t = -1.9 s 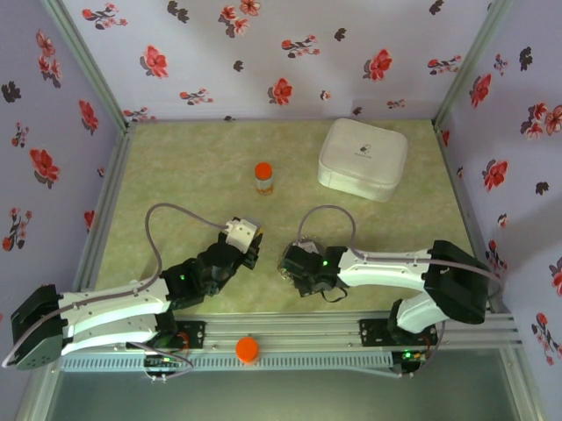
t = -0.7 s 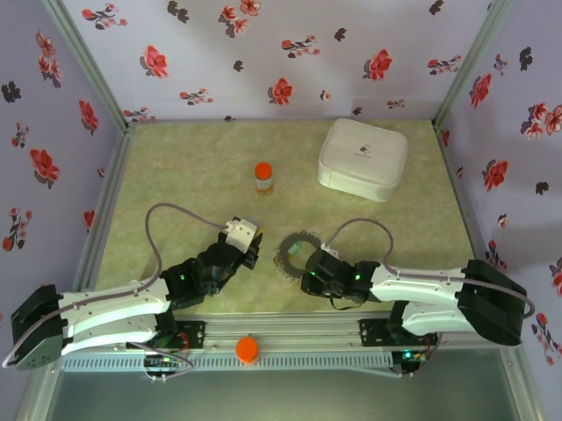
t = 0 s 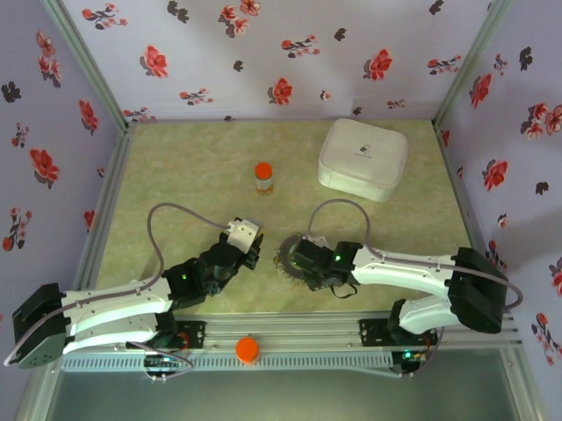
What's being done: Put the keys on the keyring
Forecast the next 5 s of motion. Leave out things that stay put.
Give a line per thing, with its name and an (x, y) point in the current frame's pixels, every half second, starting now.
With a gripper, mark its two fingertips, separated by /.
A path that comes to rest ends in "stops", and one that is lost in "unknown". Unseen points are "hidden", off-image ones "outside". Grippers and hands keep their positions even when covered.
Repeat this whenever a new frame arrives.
metal keyring disc with tags: (299, 257) (299, 258) (300, 256) (302, 255) (302, 255) (302, 254) (299, 254) (297, 253) (300, 252) (300, 246) (297, 240)
robot's left gripper: (257, 226)/(260, 228) (256, 225)/(259, 227) (255, 226)/(258, 228) (255, 227)/(258, 228) (255, 227)/(258, 228) (256, 227)/(258, 228) (255, 227)/(258, 228) (255, 227)/(258, 228) (255, 224)/(258, 225) (252, 208)/(265, 218) (271, 201)/(278, 216)
robot's right gripper: (313, 277)/(321, 275) (311, 279)/(318, 276) (312, 278)/(321, 274) (313, 275)/(323, 271) (315, 275)/(322, 273) (316, 275)/(324, 273) (313, 275)/(319, 274) (312, 271)/(313, 271) (316, 264)/(316, 264) (306, 236)/(307, 236) (298, 223)/(298, 223)

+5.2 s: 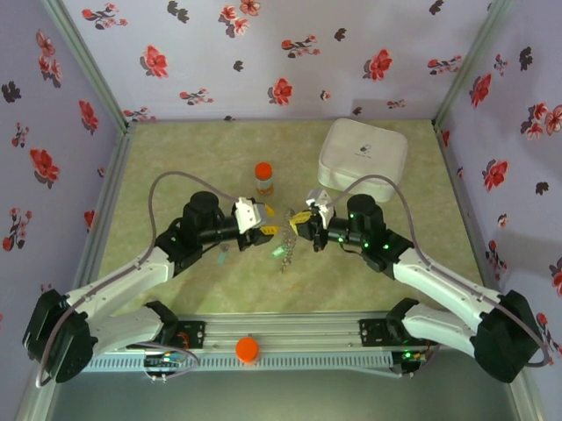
metal keyring disc with tags: (289, 240) (287, 243) (287, 246) (283, 250) (286, 250) (279, 249) stops
robot's left gripper: (275, 214)/(279, 227) (281, 222)/(283, 234) (284, 227)/(285, 236) (283, 226)/(284, 237) (282, 229)/(283, 238) (281, 234)/(281, 235) (282, 236)/(282, 237) (279, 236)/(279, 237) (279, 238)/(279, 239) stops
robot's right gripper: (292, 221)/(292, 221) (288, 224)/(288, 223) (288, 229)/(288, 229) (284, 233)/(284, 232) (283, 235)/(283, 235) (281, 234)/(282, 232) (295, 240)/(297, 229) (286, 240)/(287, 232) (285, 237)/(285, 236) (283, 242)/(283, 241) (282, 243)/(282, 242)

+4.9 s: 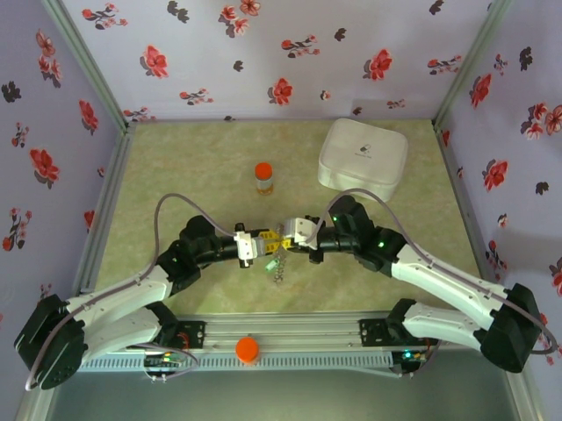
metal keyring disc with tags: (281, 252) (281, 252) (282, 255) (282, 253) (281, 253) (280, 251) (241, 198) (199, 188) (176, 183) (182, 183) (204, 196)
robot's left gripper: (280, 238)/(281, 243) (280, 242)/(281, 243) (280, 242)/(280, 243) (280, 242)/(280, 242) (279, 239)/(280, 243) (279, 237)/(279, 238) (240, 186)/(240, 186) (182, 168)/(182, 168) (163, 168)/(164, 168) (166, 167)/(166, 167) (211, 180)/(212, 180)
robot's right gripper: (282, 243)/(282, 242) (286, 248)/(286, 239) (285, 244)/(285, 242) (284, 242)/(284, 241) (282, 241)/(282, 241) (282, 244)/(285, 228) (286, 216)/(300, 203) (224, 255)/(238, 242) (218, 253)/(231, 244) (243, 249)/(243, 249) (286, 256)/(286, 255)

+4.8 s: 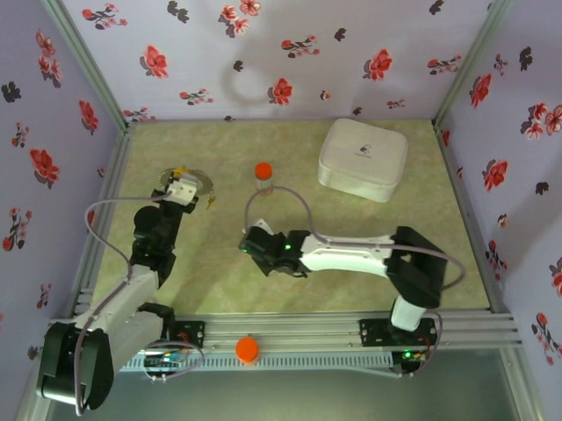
metal keyring disc with tags: (186, 183) (230, 216) (263, 241) (273, 249) (273, 249) (273, 250) (273, 250) (273, 248) (277, 248) (280, 254) (281, 257)
key with blue tag: hidden hidden (292, 252) (284, 240) (275, 240) (273, 240) (272, 239) (273, 239) (276, 240) (282, 246) (283, 247)
robot's left gripper: (184, 169)/(184, 169) (245, 204)/(245, 204) (264, 229)/(264, 229) (269, 238)/(269, 238) (271, 237)/(271, 238) (272, 239)/(272, 239) (271, 238)/(272, 239) (272, 237)/(272, 237) (275, 234)/(275, 235) (279, 240)/(279, 241) (280, 244)/(280, 244)
robot's right gripper: (269, 251)/(269, 251) (296, 254)/(297, 253) (294, 247)/(294, 246) (283, 234)/(283, 234) (277, 238)/(277, 238) (274, 238)/(275, 238) (275, 237)/(276, 237) (279, 236)/(279, 236) (286, 236)/(295, 223) (287, 252)/(290, 240) (282, 249)/(285, 241)

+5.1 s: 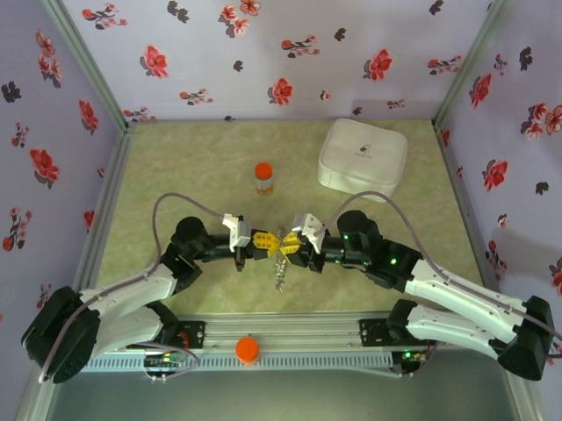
robot's right gripper: (282, 249)/(284, 242) (282, 247)/(282, 246) (285, 250)/(285, 249) (283, 249)/(284, 249) (281, 254)/(284, 239) (295, 255)/(303, 240) (284, 252)/(293, 240) (288, 248)/(297, 238) (293, 237)/(294, 236) (291, 238)/(298, 230) (293, 255)/(302, 244)

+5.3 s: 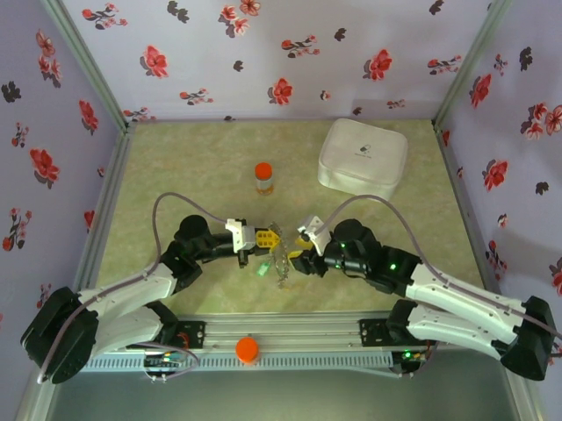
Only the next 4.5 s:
key with blue tag: (284, 246) (286, 244) (291, 242) (292, 240) (293, 238) (291, 237) (288, 236) stops
robot's right gripper: (289, 254)/(297, 242) (283, 250)/(288, 240) (291, 243)/(293, 239) (294, 241)/(296, 237) (298, 242)/(300, 238) (296, 246)/(298, 241) (293, 242)/(295, 237) (295, 238)/(296, 234) (295, 236)/(296, 231) (306, 236)/(315, 219)

